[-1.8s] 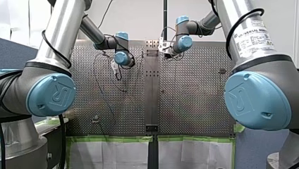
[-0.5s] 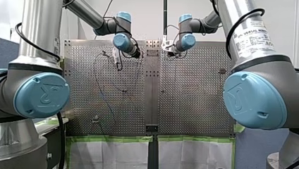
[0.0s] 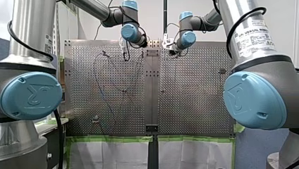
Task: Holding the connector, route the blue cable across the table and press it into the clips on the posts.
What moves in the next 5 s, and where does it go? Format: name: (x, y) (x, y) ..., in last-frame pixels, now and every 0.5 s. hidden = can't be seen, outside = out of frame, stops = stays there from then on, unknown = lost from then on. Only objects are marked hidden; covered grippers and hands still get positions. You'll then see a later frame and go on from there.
robot's left gripper: (145, 41) (152, 45) (152, 50) (153, 47) (155, 53) (153, 56) (153, 56) (153, 62) (153, 69) (151, 75) (151, 90)
robot's right gripper: (171, 52) (171, 52) (171, 52) (171, 52) (171, 52) (171, 52) (171, 52) (170, 57) (172, 68) (174, 76) (175, 83)

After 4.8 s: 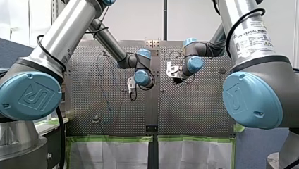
thin blue cable: (121, 84) (122, 85) (123, 85) (124, 85) (124, 85) (125, 85) (126, 84) stops
robot's left gripper: (151, 82) (151, 96) (154, 91) (154, 91) (158, 92) (159, 94) (154, 90) (154, 92) (157, 87) (165, 88) (173, 85)
robot's right gripper: (175, 80) (175, 88) (177, 89) (179, 89) (179, 89) (181, 91) (185, 89) (187, 89) (189, 90) (192, 89) (193, 87)

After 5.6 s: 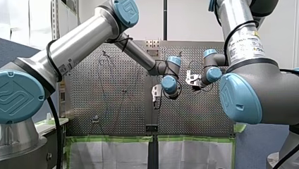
thin blue cable: (128, 84) (128, 84) (128, 84) (128, 84) (129, 83) (129, 82) (130, 81) (131, 79) stops
robot's left gripper: (175, 94) (176, 91) (175, 90) (175, 97) (177, 94) (175, 86) (176, 76) (178, 69) (178, 64) (175, 62) (172, 59)
robot's right gripper: (194, 88) (194, 87) (194, 87) (194, 87) (194, 84) (194, 78) (193, 68) (191, 56) (190, 51) stops

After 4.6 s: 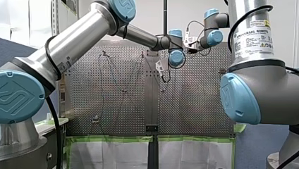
robot's left gripper: (174, 62) (172, 59) (171, 59) (172, 62) (175, 59) (171, 51) (163, 44) (158, 36) (151, 27) (150, 37) (150, 55)

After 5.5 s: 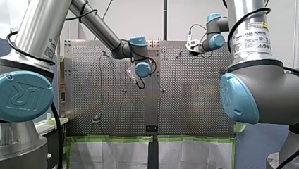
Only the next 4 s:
robot's left gripper: (149, 61) (146, 70) (142, 76) (138, 81) (132, 88) (130, 91) stops

